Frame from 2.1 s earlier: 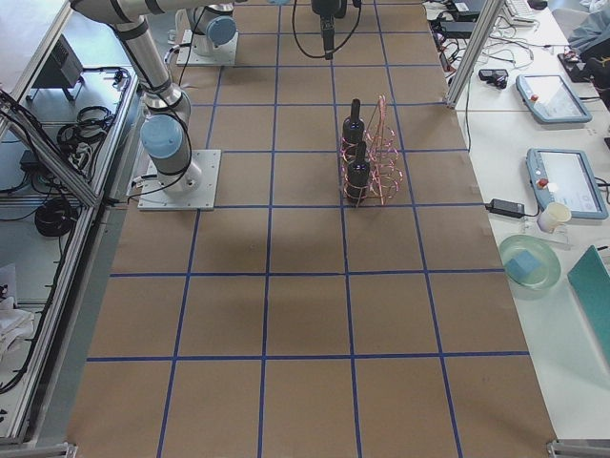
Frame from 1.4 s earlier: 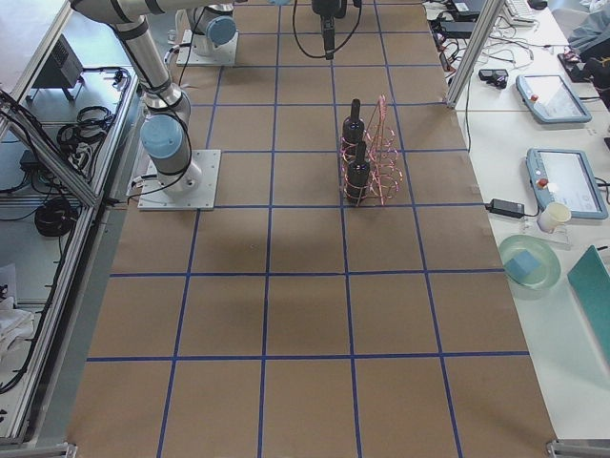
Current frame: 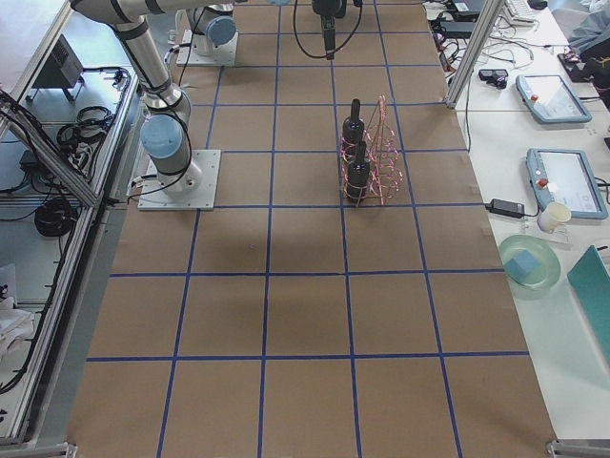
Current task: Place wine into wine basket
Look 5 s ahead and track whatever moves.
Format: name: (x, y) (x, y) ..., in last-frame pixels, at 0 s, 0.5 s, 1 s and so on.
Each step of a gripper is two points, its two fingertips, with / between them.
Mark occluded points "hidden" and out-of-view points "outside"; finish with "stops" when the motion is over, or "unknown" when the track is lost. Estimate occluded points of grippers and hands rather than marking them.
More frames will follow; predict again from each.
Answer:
dark wine bottle: hidden hidden (348, 10) (341, 28) (332, 42) (319, 46) (306, 50) (299, 53) (298, 54) (293, 55) (288, 55)
robot's left gripper: outside outside outside (351, 0)/(352, 4) (330, 15)/(332, 19) (311, 23)/(312, 27) (303, 29)/(303, 33) (301, 30)/(302, 35) (300, 32)/(300, 37) (299, 33)/(299, 38) (295, 29)/(296, 37)

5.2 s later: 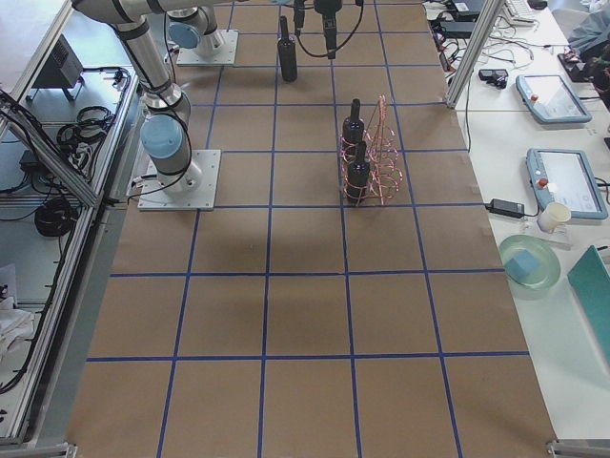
dark wine bottle: (287, 55) (288, 55) (289, 55) (290, 55) (289, 55) (289, 55) (289, 55) (289, 55) (294, 52) (305, 69) (317, 87)
robot's left gripper: (296, 23)/(298, 35) (302, 2)/(305, 15) outside outside stops
robot's right gripper: (331, 41)/(332, 60) (331, 40)/(331, 59) (330, 34)/(328, 52) (309, 15)/(306, 32) (294, 7)/(290, 22) (290, 13)/(287, 26) (291, 23)/(288, 35) (291, 28)/(290, 34) (295, 25)/(294, 30) (316, 28)/(315, 33) (330, 52)/(330, 58)

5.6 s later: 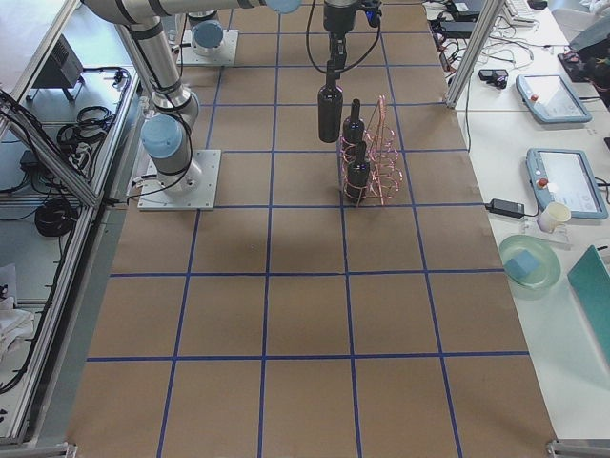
dark wine bottle: (330, 109) (340, 116) (350, 124) (360, 131) (360, 139) (360, 146) (360, 153) stops
robot's right gripper: (334, 74)/(336, 81) (354, 87)/(356, 94) (367, 98)/(369, 105) (365, 103)/(367, 110) (365, 105)/(367, 112) (364, 112)/(366, 120) (366, 122)/(368, 129) (367, 126)/(369, 133) (370, 115)/(374, 131) (351, 71)/(354, 92) (328, 44)/(327, 64)

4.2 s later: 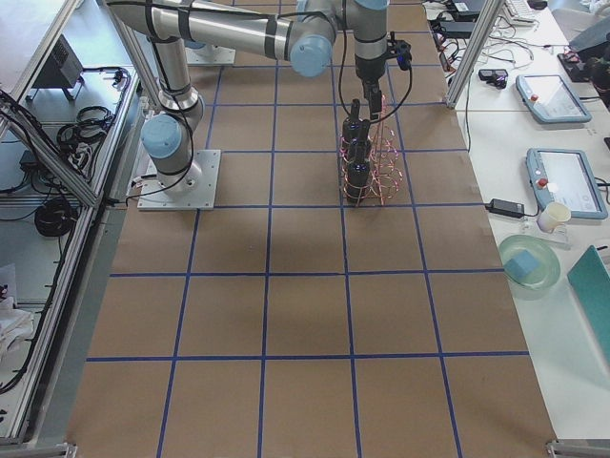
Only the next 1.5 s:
robot's right gripper: (367, 100)/(373, 120) (341, 57)/(341, 78) (324, 44)/(322, 64) (327, 46)/(326, 66)

